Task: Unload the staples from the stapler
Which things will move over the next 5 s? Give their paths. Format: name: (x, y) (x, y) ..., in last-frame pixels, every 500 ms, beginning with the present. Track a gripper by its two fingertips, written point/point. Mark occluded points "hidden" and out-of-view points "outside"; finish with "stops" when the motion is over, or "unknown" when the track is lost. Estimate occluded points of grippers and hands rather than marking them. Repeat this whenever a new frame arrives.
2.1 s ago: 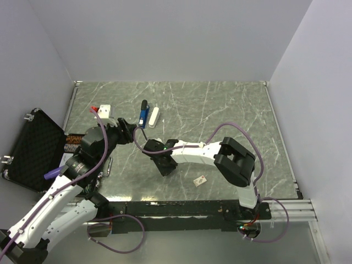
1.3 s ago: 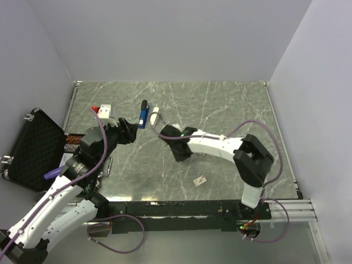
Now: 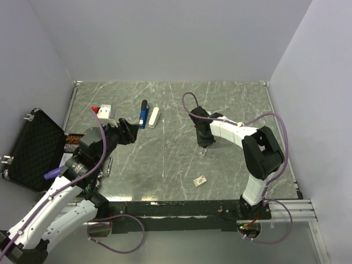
robot's left gripper: (127, 124)/(138, 125) (127, 124)/(138, 125) (127, 124)/(138, 125) (127, 124)/(138, 125) (128, 124)/(139, 125) (128, 123)/(139, 124) (128, 123)/(139, 124) (128, 123)/(139, 124) (128, 123)/(139, 124) (128, 123)/(139, 124) (138, 127)/(147, 129)
robot's right gripper: (204, 146)/(206, 146) (203, 146)/(206, 145) (202, 146)/(208, 146) (205, 143)/(212, 142) (203, 142)/(210, 139) (205, 142)/(210, 140) (204, 145)/(209, 143) (205, 147)/(208, 145) (206, 146)/(207, 146) (207, 147)/(207, 147) (212, 152)/(212, 152)

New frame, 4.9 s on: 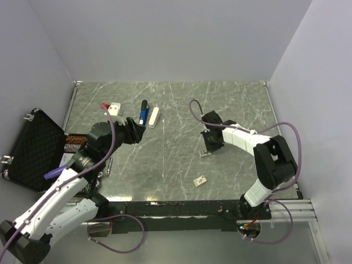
small white staple box: (200, 180) (200, 180) (200, 180) (200, 180) hidden hidden hidden (188, 167) stops
small staple tray: (205, 153) (208, 158) (210, 163) (212, 166) hidden hidden (215, 169) (213, 168) (209, 166) (204, 164) (201, 164)
robot's left gripper: (135, 125)/(145, 127) (158, 151)/(166, 154) (175, 170)/(183, 175) (190, 180)/(195, 188) (208, 192)/(208, 193) (207, 189)/(207, 189) (205, 180)/(205, 180) (194, 173)/(194, 173) (181, 172)/(181, 172) (178, 169)/(178, 169) (178, 168)/(179, 168)
robot's right gripper: (211, 151)/(211, 151) (216, 159)/(216, 159) (215, 164)/(215, 164) (218, 168)/(218, 168) (219, 168)/(219, 168) (219, 169)/(219, 169) (220, 169)/(220, 169) (220, 171)/(220, 171) (214, 164)/(214, 164) (208, 164)/(208, 164) (206, 164)/(206, 164)

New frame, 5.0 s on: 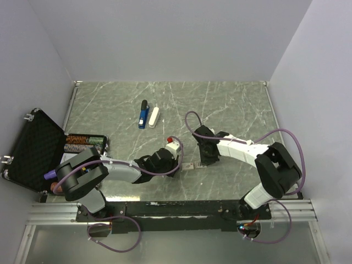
small staple tray: (201, 164) (198, 165) (196, 165) (194, 166) (192, 166) hidden hidden (189, 167) stops
robot's right gripper: (206, 164)/(206, 164) (204, 165)/(204, 165) (203, 164)/(203, 164) (201, 166)/(201, 166) (199, 166)/(199, 166) (195, 167)/(195, 167) (192, 168)/(192, 168) (193, 166)/(195, 166) (196, 165)/(197, 165) (195, 166)/(195, 166) (196, 168)/(196, 168)

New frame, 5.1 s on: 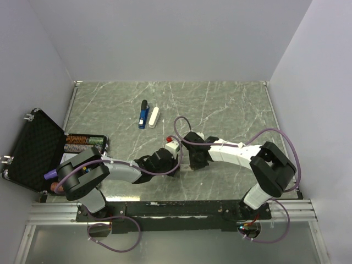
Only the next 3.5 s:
robot's left gripper: (178, 167)/(179, 167) (179, 167)/(179, 167) (179, 167)/(179, 167) (178, 166)/(179, 167) (173, 164)/(177, 166) (169, 158)/(174, 161) (166, 139)/(177, 143) (154, 124)/(174, 131)
robot's right gripper: (195, 168)/(195, 168) (193, 169)/(193, 169) (191, 169)/(191, 169) (193, 168)/(193, 168) (199, 158)/(202, 158) (204, 150)/(209, 150) (203, 137)/(216, 137) (203, 125)/(223, 125)

